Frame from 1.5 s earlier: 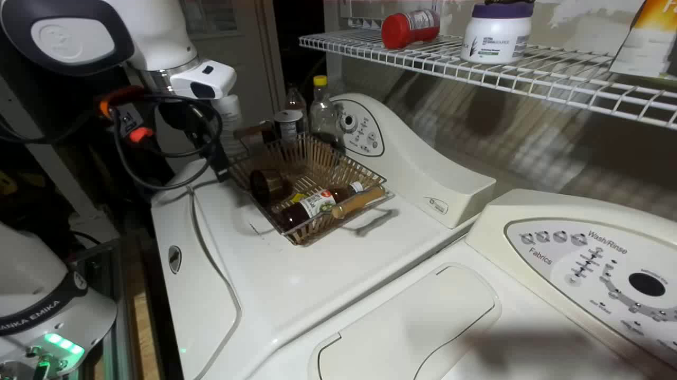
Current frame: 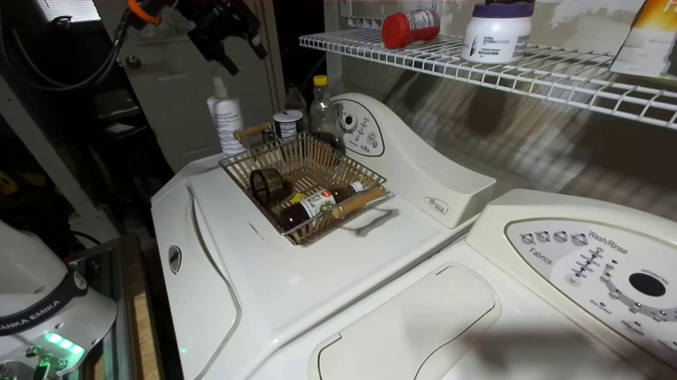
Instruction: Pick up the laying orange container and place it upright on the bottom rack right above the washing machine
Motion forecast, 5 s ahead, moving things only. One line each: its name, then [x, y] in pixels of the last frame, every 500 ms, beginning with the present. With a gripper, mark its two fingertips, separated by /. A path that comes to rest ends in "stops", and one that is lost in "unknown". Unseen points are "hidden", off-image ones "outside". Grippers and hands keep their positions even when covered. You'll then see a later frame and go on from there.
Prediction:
gripper: [263, 58]/[237, 73] [293, 14]/[266, 38] [292, 16]/[266, 39] [293, 8]/[267, 32] outside/[286, 16] [330, 3]/[300, 20] outside/[317, 7] outside outside outside/[374, 8] [424, 6]/[392, 19]

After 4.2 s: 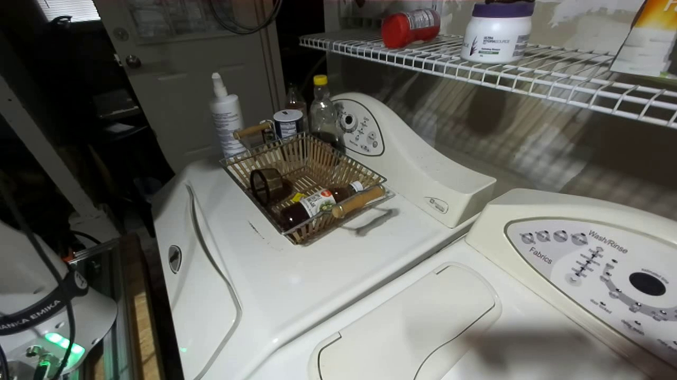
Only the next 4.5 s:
orange container with red lid: [410, 27] [410, 27] [410, 27] [411, 26] [416, 20] [407, 19] [398, 18] [391, 17] [385, 14] [379, 13]
gripper: outside/[363, 3] outside/[383, 11] [426, 14]/[394, 26] [422, 27]/[399, 33] [428, 17]/[404, 30] [420, 1]/[397, 22] [406, 1]/[386, 24] outside/[384, 22] outside/[380, 16] outside/[380, 11]

